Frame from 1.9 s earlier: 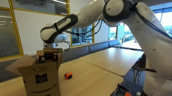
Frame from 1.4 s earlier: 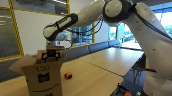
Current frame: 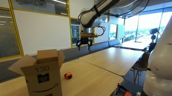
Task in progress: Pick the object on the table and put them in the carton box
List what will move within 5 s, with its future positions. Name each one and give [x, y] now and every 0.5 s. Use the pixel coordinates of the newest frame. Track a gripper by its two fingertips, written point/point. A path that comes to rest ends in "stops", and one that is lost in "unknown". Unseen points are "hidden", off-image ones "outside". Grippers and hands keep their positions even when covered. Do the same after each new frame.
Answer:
gripper: [88, 50]/[80, 50] [90, 58]/[83, 59] [85, 62]/[78, 64] [78, 65]/[73, 68] [73, 68]/[68, 71] [73, 71]/[68, 74] [73, 72]/[68, 75] [72, 73]/[67, 76] [71, 74]/[66, 77] [71, 74]/[66, 77] [72, 73]/[68, 76]

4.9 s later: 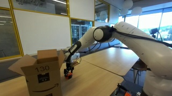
orange and black tape measure: [69, 76] [71, 70] [73, 61] [71, 49] [67, 39] [57, 41] [52, 50] hidden hidden hidden hidden
gripper: [72, 74]/[67, 77] [75, 69]/[70, 72] [76, 59]/[71, 62] [74, 48]/[68, 50] [71, 37]/[64, 39] [61, 38]/[53, 40] [56, 51]/[47, 52] [56, 64]/[47, 66] [56, 65]/[47, 67] [58, 55]/[49, 56] [66, 38]/[57, 38]

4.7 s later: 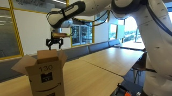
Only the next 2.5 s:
gripper: [59, 48]/[51, 50] [70, 35]/[61, 35] [86, 37]/[77, 38] [94, 44]/[87, 46] [98, 46]/[94, 47] [99, 46]/[94, 47]

